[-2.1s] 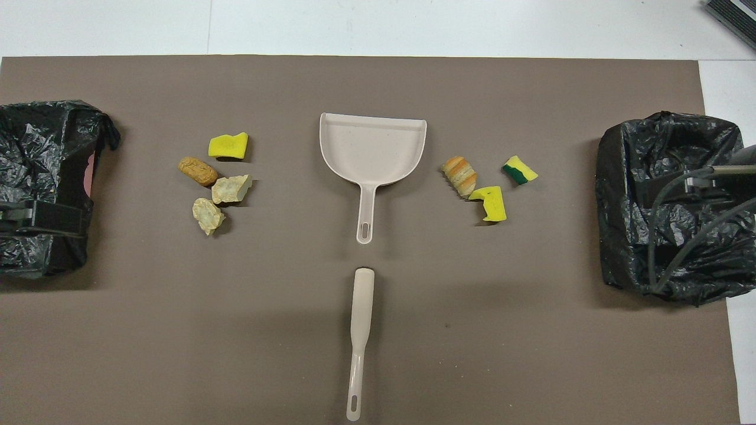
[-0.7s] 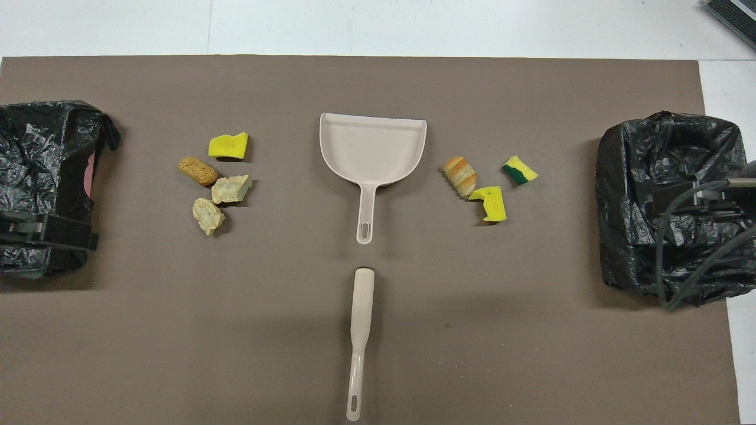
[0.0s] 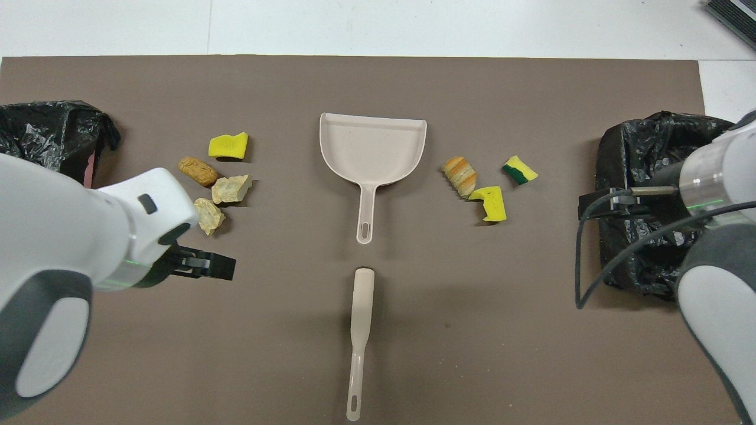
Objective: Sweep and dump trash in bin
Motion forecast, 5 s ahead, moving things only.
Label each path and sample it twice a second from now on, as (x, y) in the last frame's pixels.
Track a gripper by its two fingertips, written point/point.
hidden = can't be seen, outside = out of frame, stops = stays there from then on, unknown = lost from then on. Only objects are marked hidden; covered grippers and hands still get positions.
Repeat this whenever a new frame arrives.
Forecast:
beige dustpan: (372, 159) (372, 159) (372, 159) (372, 159) (372, 159) (371, 160) (370, 160) (370, 158) (365, 213) (364, 220) (366, 230)
beige hand brush: (359, 338) (359, 338) (359, 338) (359, 338) (359, 338) (357, 338) (317, 334) (268, 330) (150, 229) (156, 207) (184, 205)
brown bread roll: (197, 171) (197, 171) (197, 171) (197, 171) (197, 171) (197, 171) (197, 171) (197, 171) (197, 171) (197, 171) (217, 168)
robot's left gripper: (218, 268)/(158, 259) (303, 305)/(251, 291) (360, 356)/(315, 339) (383, 396)/(339, 378) (379, 395)/(340, 380) (356, 377)/(343, 373) (311, 378)/(297, 376) (227, 353)/(212, 356) (162, 269)/(147, 273) (160, 247)/(146, 249) (201, 247)/(188, 248)
robot's right gripper: (643, 214)/(583, 213) (523, 189)/(471, 184) (429, 187)/(383, 180) (400, 191)/(357, 186) (399, 205)/(357, 203) (391, 212)/(362, 211) (387, 210)/(372, 210) (406, 216)/(390, 221) (429, 236)/(420, 250) (433, 236)/(427, 251) (433, 232)/(431, 247)

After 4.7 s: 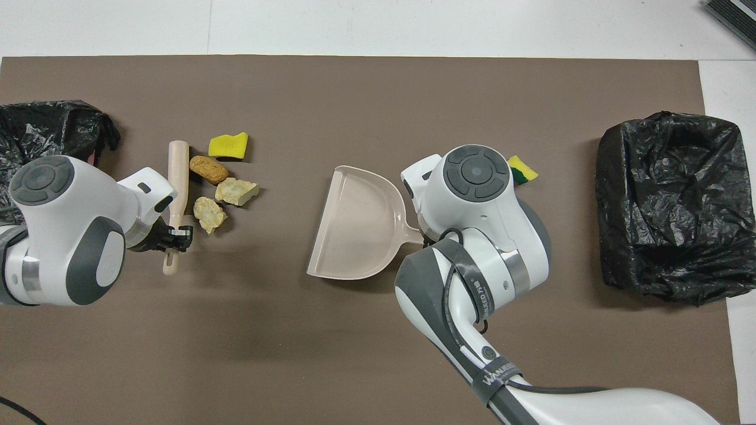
beige hand brush: (175, 204) (192, 205) (237, 217) (225, 229) (248, 241) (305, 257) (289, 243) (256, 202) (223, 158) (244, 173) (279, 216)
yellow sponge chunk: (229, 145) (229, 144) (259, 142) (270, 142) (270, 142) (270, 142) (270, 142) (270, 142) (270, 142) (284, 162) (315, 204)
brown bread roll: (208, 169) (225, 168) (273, 179) (292, 183) (292, 183) (299, 178) (299, 178) (299, 178) (299, 178) (306, 186) (335, 208)
pale angular bread chunk: (236, 191) (244, 196) (279, 207) (292, 211) (292, 211) (340, 207) (344, 210) (344, 210) (344, 210) (344, 210) (360, 212)
pale rounded bread chunk: (209, 215) (218, 215) (255, 232) (266, 238) (279, 240) (339, 249) stops
robot's left gripper: (178, 245)/(165, 246) (229, 251)/(216, 252) (260, 265)/(247, 266) (220, 268)/(208, 271) (269, 287)/(256, 288) (309, 301)/(297, 301) (277, 286)/(264, 284) (208, 230)/(196, 225) (187, 186)/(176, 179) (222, 210)/(213, 202) (255, 262)/(246, 254)

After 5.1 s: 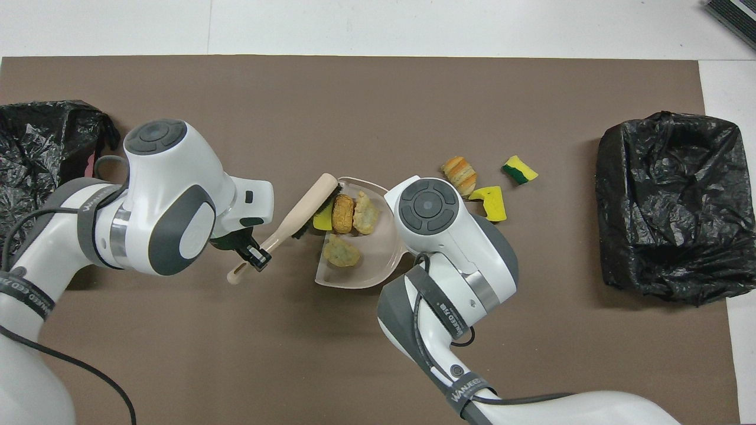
beige dustpan: (369, 235) (369, 235) (369, 235) (369, 235) (369, 235) (369, 235) (365, 228) (378, 212) (408, 196) (440, 185) (470, 183)
beige hand brush: (287, 226) (308, 242) (308, 250) (292, 248) (266, 239) (210, 235) (240, 280) (276, 297) (300, 318) (319, 342) (323, 346)
yellow sponge chunk: (323, 215) (344, 229) (341, 228) (338, 227) (336, 226) (335, 226) (332, 217) (343, 199) (372, 184) (403, 172) (431, 171)
brown bread roll: (343, 214) (364, 227) (364, 227) (364, 227) (364, 227) (364, 227) (359, 220) (373, 203) (402, 189) (434, 176) (463, 175)
pale angular bread chunk: (365, 212) (385, 221) (385, 221) (385, 221) (385, 221) (385, 221) (381, 214) (397, 197) (427, 182) (459, 170) (487, 168)
pale rounded bread chunk: (341, 251) (346, 264) (348, 264) (350, 263) (350, 263) (350, 263) (345, 256) (359, 243) (387, 230) (419, 220) (450, 221)
robot's left gripper: (266, 271)/(257, 263) (282, 283)/(273, 276) (277, 293)/(268, 285) (254, 293)/(243, 286) (204, 274)/(190, 271) (231, 311)/(215, 312) (244, 343)/(229, 344) (283, 342)/(268, 344) (308, 360)/(293, 362) (327, 385)/(314, 386) (331, 389)/(318, 391)
robot's right gripper: (433, 241)/(429, 255) (433, 241)/(429, 255) (433, 241)/(429, 255) (433, 241)/(429, 255) (433, 241)/(429, 255) (431, 240)/(427, 254) (430, 228)/(427, 242) (451, 223)/(447, 239) (483, 210)/(479, 227) (523, 199)/(519, 216) (582, 192)/(580, 209)

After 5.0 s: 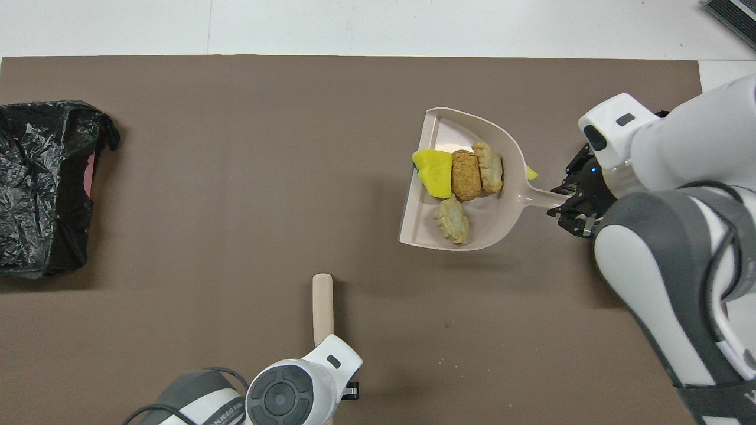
beige dustpan: (472, 183) (524, 180) (568, 180) (597, 184) (656, 193) (715, 202) (745, 209) (745, 208) (664, 188) (600, 176) (515, 167)
yellow sponge chunk: (433, 171) (484, 170) (525, 170) (550, 175) (598, 181) (645, 188) (665, 190) (657, 187) (659, 192) stops
brown bread roll: (465, 175) (516, 172) (559, 172) (583, 177) (626, 187) (670, 197) (688, 203) (704, 207) hidden hidden hidden
pale angular bread chunk: (489, 168) (538, 165) (580, 164) (604, 169) (650, 181) (695, 193) (694, 195) (669, 192) hidden (688, 198) (688, 198)
pale rounded bread chunk: (452, 221) (504, 220) (546, 220) (571, 225) (615, 233) (660, 242) (669, 262) stops
robot's left gripper: (331, 389)/(318, 390) (335, 383)/(305, 387) (319, 338)/(274, 352) (242, 278)/(196, 287) (179, 277)/(130, 272) (102, 252)/(43, 247) (41, 230)/outside (67, 208)/outside (67, 202)/outside (57, 207)/outside (57, 211)/outside
robot's right gripper: (584, 192)/(582, 209) (600, 192)/(597, 209) (680, 191)/(679, 210) outside outside outside outside outside outside (674, 177)/(672, 196) (521, 182)/(515, 198)

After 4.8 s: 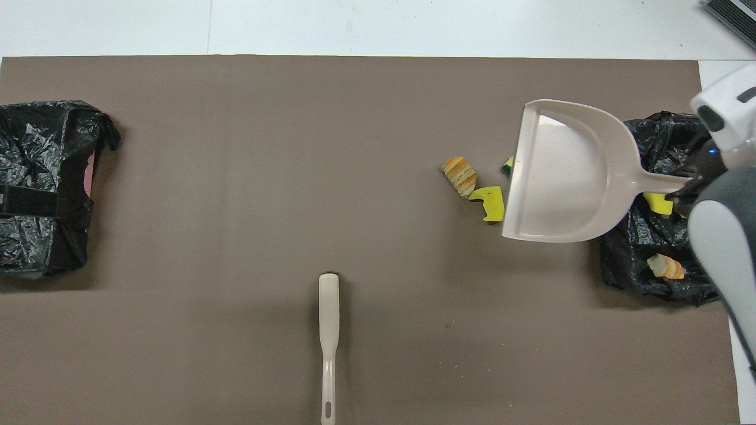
beige dustpan: (579, 174) (421, 155) (403, 142) (368, 157) (356, 160) (347, 162) stops
robot's left gripper: (57, 207)/outside (58, 221)/outside (57, 221)/outside (52, 221)/outside (52, 222)/outside (47, 222)/outside (50, 223)/outside (170, 176)/(105, 175) (296, 172)/(243, 171) (362, 198)/(315, 200) (378, 224)/(334, 227)
robot's right gripper: (566, 181)/(561, 198) (488, 191)/(478, 204) (439, 203)/(424, 207) (377, 217)/(362, 219) (372, 211)/(342, 212) (393, 225)/(344, 230) (389, 302)/(339, 311) (355, 361)/(308, 368) (352, 380)/(307, 385) (352, 382)/(314, 385) (335, 380)/(323, 380)

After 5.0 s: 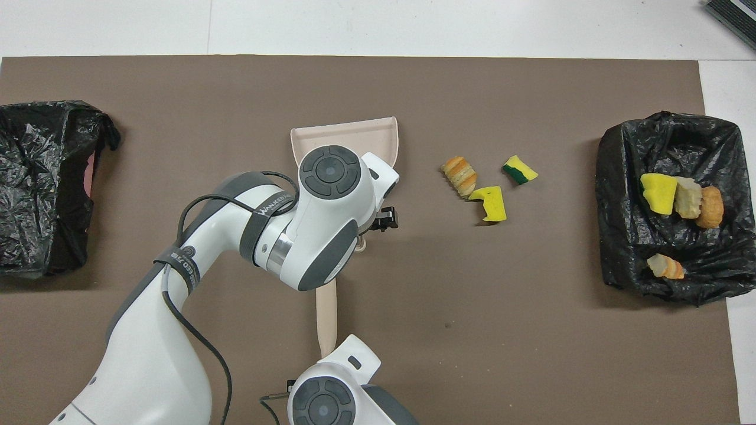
beige dustpan: (347, 162) (347, 162) (348, 157) (317, 137) (279, 143) (275, 203) (295, 223) (300, 228) (313, 228) stops
beige hand brush: (328, 345) (333, 347) (346, 359) (402, 370) (445, 318) (491, 247) (518, 225) (548, 203) (560, 190) (519, 195) (460, 206)
striped croissant piece: (459, 176) (459, 176) (459, 176) (459, 176) (459, 176) (459, 176) (459, 176) (459, 176) (459, 176) (459, 176) (413, 181)
notched yellow sponge piece: (489, 203) (489, 203) (489, 203) (489, 203) (489, 203) (489, 203) (489, 203) (489, 203) (489, 203) (488, 202) (450, 219)
green and yellow sponge piece: (520, 170) (520, 170) (520, 170) (520, 170) (520, 170) (520, 170) (520, 170) (520, 170) (520, 170) (488, 167) (435, 173)
robot's left gripper: (379, 225)/(335, 229) (369, 230)/(345, 233) (348, 215)/(333, 216) (282, 208)/(267, 203) (197, 208)/(188, 196) (188, 236)/(184, 221) (215, 253)/(212, 238) (223, 254)/(220, 239) (233, 257)/(230, 243) (240, 265)/(235, 251) (240, 266)/(235, 251)
robot's right gripper: (335, 380)/(322, 380) (342, 385)/(329, 386) (372, 417)/(358, 418) (425, 412)/(412, 414) (473, 333)/(460, 334) (514, 284)/(500, 286) (552, 251)/(538, 254) (582, 225)/(569, 227) (558, 226)/(546, 229) (497, 229)/(485, 231) (444, 246)/(433, 249)

